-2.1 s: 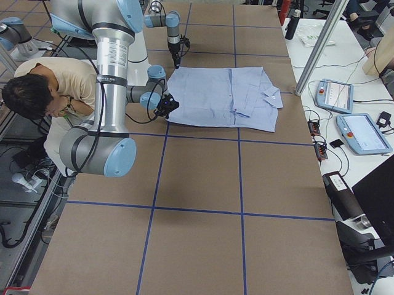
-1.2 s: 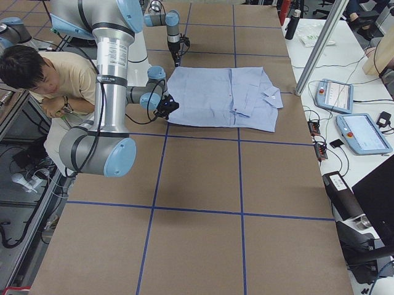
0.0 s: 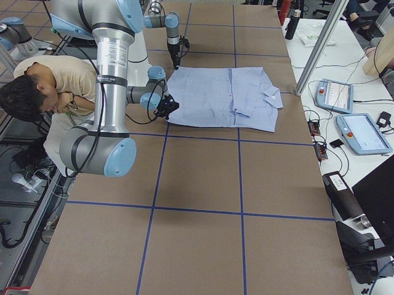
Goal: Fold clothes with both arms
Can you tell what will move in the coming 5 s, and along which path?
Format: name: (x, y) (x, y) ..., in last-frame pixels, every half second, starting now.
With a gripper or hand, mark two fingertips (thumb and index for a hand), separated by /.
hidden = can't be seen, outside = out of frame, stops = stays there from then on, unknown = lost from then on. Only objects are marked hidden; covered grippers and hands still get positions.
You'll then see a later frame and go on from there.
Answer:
light blue shirt: (223, 98) (223, 98) (222, 97) (223, 96) (223, 94) (225, 93) (230, 93) (234, 93) (237, 93) stops
hand on the left: (66, 109)/(63, 112) (68, 109)/(64, 113) (72, 110)/(69, 114) (72, 111)/(70, 115) (71, 112)/(69, 116) (70, 113)/(68, 116) (68, 113)/(65, 117) (66, 113)/(63, 117) (63, 113)/(60, 117) (59, 112)/(57, 116) (57, 112)/(54, 116)
hand on the right: (58, 104)/(54, 110) (62, 104)/(59, 110) (67, 104)/(64, 110) (67, 105)/(64, 111) (66, 106)/(62, 112) (64, 107)/(61, 113) (62, 108)/(58, 113) (60, 109)/(55, 114) (56, 109)/(52, 114) (53, 108)/(48, 114) (50, 107)/(45, 113)
robot's left gripper: (175, 67)/(177, 70) (176, 68)/(176, 69) (175, 66)/(175, 66) (168, 61)/(168, 61) (169, 59)/(169, 59) (183, 54)/(183, 54) (197, 48)/(197, 48) (215, 45)/(215, 45) (232, 47)/(232, 47) (240, 55)/(240, 55) (244, 57)/(244, 57)
robot's right gripper: (167, 119)/(167, 119) (167, 119)/(167, 119) (167, 119)/(167, 119) (168, 115)/(168, 115) (172, 109)/(171, 109) (186, 102)/(186, 102) (202, 103)/(202, 103) (223, 99)/(223, 99) (238, 103)/(238, 103) (248, 111)/(248, 111) (251, 114)/(250, 114)

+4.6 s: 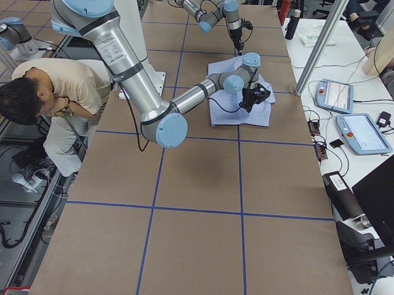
hand on the left: (59, 112)/(57, 116) (57, 112)/(54, 116) (55, 111)/(51, 116) (60, 112)/(57, 116) (64, 112)/(61, 116) (65, 112)/(63, 116) (66, 112)/(63, 115) (65, 111)/(62, 114) (64, 108)/(62, 111) stops
hand on the right: (52, 108)/(47, 114) (49, 107)/(45, 113) (47, 106)/(42, 112) (53, 107)/(48, 113) (56, 108)/(52, 113) (59, 108)/(55, 113) (59, 107)/(55, 113) (58, 107)/(54, 112) (57, 103)/(53, 109) (59, 103)/(55, 109) (61, 103)/(58, 110)
robot's left gripper: (240, 55)/(240, 55) (244, 58)/(244, 58) (251, 58)/(253, 60) (253, 51)/(259, 55) (252, 42)/(255, 47) (251, 40)/(254, 44) stops
robot's right gripper: (248, 111)/(248, 111) (251, 114)/(251, 114) (262, 113)/(259, 115) (273, 103)/(262, 112) (249, 105)/(237, 115) (231, 113)/(219, 123) (223, 118)/(212, 126) (220, 119)/(211, 127) (216, 122)/(213, 124) (218, 120)/(211, 125) (217, 120)/(209, 126)

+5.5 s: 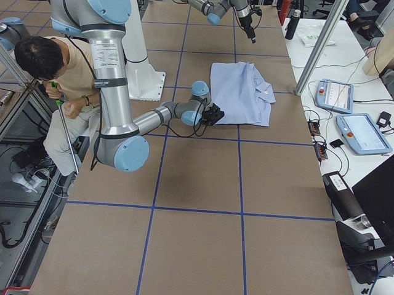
light blue shirt: (241, 94) (241, 94) (235, 97) (219, 102) (198, 106) (195, 107) (195, 107) (195, 107) (195, 107) (198, 106) (206, 102)
green-handled reacher stick: (65, 126) (77, 127) (84, 130) (83, 130) (76, 127) (75, 126) (74, 126) (74, 126) (79, 127) (77, 127) (74, 127)
hand on the left: (59, 88)/(57, 93) (76, 95)/(74, 100) (83, 99)/(81, 104) (79, 100)/(77, 105) (70, 98)/(68, 103) (67, 99)/(65, 103) (66, 99)/(63, 103) (66, 99)/(62, 103) (76, 99)/(74, 103) (72, 100)/(69, 104) (67, 100)/(63, 105)
hand on the right: (65, 107)/(67, 115) (76, 133)/(80, 141) outside outside outside outside outside outside outside outside outside
robot's left gripper: (250, 39)/(254, 43) (250, 39)/(254, 43) (250, 39)/(254, 43) (241, 44)/(245, 47) (222, 50)/(226, 52) (211, 57)/(215, 60) (200, 69)/(202, 72) (200, 71)/(202, 74) (202, 72)/(202, 73) (205, 72)/(205, 72) (226, 68)/(226, 68)
robot's right gripper: (215, 121)/(211, 125) (213, 122)/(213, 122) (206, 119)/(206, 119) (175, 112)/(175, 112) (147, 102)/(146, 103) (158, 97)/(149, 104) (185, 95)/(173, 104) (189, 96)/(177, 106) (190, 97)/(177, 106) (190, 98)/(178, 107) (195, 98)/(183, 108)

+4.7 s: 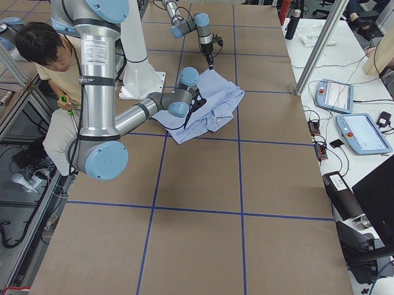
light blue shirt: (199, 105) (210, 100) (219, 96) stops
green-handled reacher stick: (76, 127) (73, 126) (70, 126) (70, 130) (69, 134) (75, 128) (82, 122) (88, 123) hidden hidden hidden
hand on the left: (69, 100)/(65, 105) (66, 100)/(62, 105) (63, 101)/(60, 106) (63, 111)/(59, 115) (63, 121)/(59, 125) (72, 110)/(69, 114) (81, 99)/(79, 103) (85, 104)/(82, 108) (87, 114)/(85, 119) (90, 125)/(88, 130) (89, 128)/(87, 133)
hand on the right: outside outside (74, 142)/(79, 151) (74, 143)/(77, 151) (74, 144)/(76, 152) (78, 140)/(80, 148) (81, 136)/(83, 144) outside outside outside outside
robot's left gripper: (211, 70)/(211, 70) (237, 69)/(237, 69) (253, 71)/(253, 71) (251, 61)/(252, 66) (248, 57)/(250, 62) stops
robot's right gripper: (192, 98)/(179, 108) (199, 96)/(187, 106) (216, 89)/(204, 100) (221, 88)/(211, 99) (201, 90)/(191, 100) (189, 95)/(178, 104) (185, 99)/(174, 106) (183, 101)/(172, 108) (182, 103)/(172, 109) (182, 103)/(173, 109) (179, 106)/(178, 106)

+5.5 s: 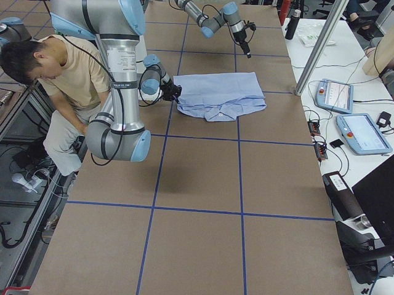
hand on the left: (88, 130)/(86, 135) (88, 131)/(86, 137) (88, 133)/(86, 139) (88, 135)/(86, 141) (87, 130)/(85, 135) (86, 122)/(83, 127) (84, 113)/(81, 117) (84, 103)/(81, 107) stops
hand on the right: outside outside outside outside outside outside (79, 139)/(83, 148) (77, 130)/(80, 138) stops
robot's left gripper: (246, 55)/(249, 58) (220, 48)/(226, 47) (191, 57)/(198, 56) (178, 64)/(184, 65) (176, 69)/(181, 70) (174, 74)/(178, 75) (172, 76)/(176, 77) (171, 77)/(174, 78) stops
robot's right gripper: (179, 102)/(178, 103) (176, 101)/(176, 102) (174, 102)/(173, 102) (172, 102)/(171, 102) stops

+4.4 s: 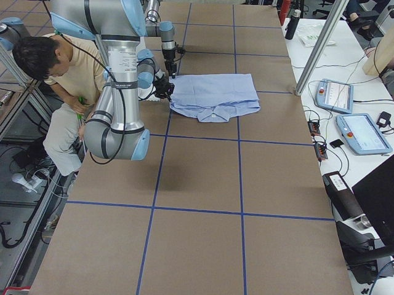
light blue shirt: (214, 96) (214, 96) (213, 95) (211, 92) (217, 92) (223, 92) (227, 92) (232, 91) (234, 92) stops
green-handled reacher stick: (82, 128) (81, 128) (80, 129) (79, 131) (77, 131) (75, 131) (76, 128) (78, 126) (77, 128) (77, 129) (74, 128)
hand on the left: (85, 106)/(82, 111) (83, 105)/(80, 110) (81, 117)/(78, 121) (78, 135)/(76, 140) (79, 137)/(77, 143) (80, 138)/(78, 145) (83, 141)/(82, 148) (86, 144)/(86, 151) stops
hand on the right: (79, 133)/(82, 140) (79, 133)/(81, 140) (78, 133)/(80, 140) (78, 132)/(80, 140) (72, 116)/(72, 124) (66, 100)/(64, 108) (65, 105)/(63, 112) (64, 110)/(63, 117) (67, 113)/(65, 122) (70, 117)/(68, 127) (76, 122)/(77, 131)
robot's left gripper: (171, 78)/(174, 79) (172, 79)/(172, 79) (170, 68)/(170, 68) (176, 58)/(176, 58) (199, 51)/(199, 51) (224, 57)/(224, 57) (239, 62)/(239, 62) (248, 66)/(248, 66) (254, 68)/(254, 68) (258, 63)/(262, 63) (256, 51)/(261, 52)
robot's right gripper: (171, 101)/(170, 101) (171, 100)/(170, 100) (171, 97)/(170, 97) (177, 86)/(177, 86) (200, 83)/(200, 83) (221, 85)/(220, 85) (241, 92)/(240, 92) (251, 93)/(250, 94) (257, 95)/(257, 96) (268, 89)/(262, 95) (271, 85)/(262, 95)

